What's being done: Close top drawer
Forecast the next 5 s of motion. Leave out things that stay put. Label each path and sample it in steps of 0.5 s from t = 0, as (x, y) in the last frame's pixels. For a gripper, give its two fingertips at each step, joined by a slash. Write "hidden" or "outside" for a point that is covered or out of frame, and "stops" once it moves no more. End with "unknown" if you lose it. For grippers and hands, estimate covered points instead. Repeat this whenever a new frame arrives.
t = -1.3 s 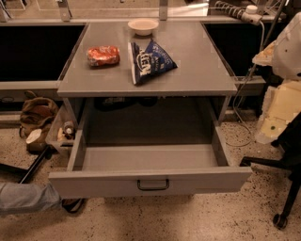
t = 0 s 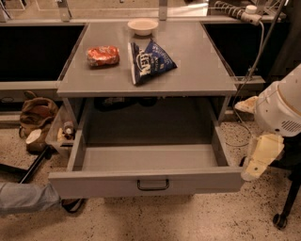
gray top drawer: (150, 149) (150, 149) (150, 149) (150, 149) (150, 149) (150, 149) (150, 149) (149, 134) (149, 129) (149, 127) (148, 121)
robot gripper: (235, 106)/(247, 177) (234, 130)/(247, 205) (232, 155)/(247, 233) (223, 170)/(247, 239) (214, 179)/(240, 239) (196, 182)/(221, 239) (183, 180)/(206, 239) (167, 166)/(188, 225) (162, 161)/(182, 215) (163, 156)/(182, 206) (164, 147)/(181, 194)

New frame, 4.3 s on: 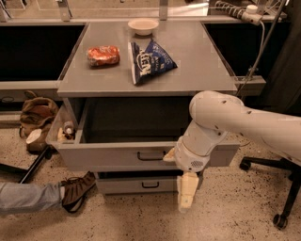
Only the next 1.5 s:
gray top drawer: (149, 129) (148, 123) (148, 118) (148, 114)
robot gripper: (163, 159)/(183, 210) (164, 150)/(182, 198) (164, 141)/(180, 185) (164, 135)/(179, 177)

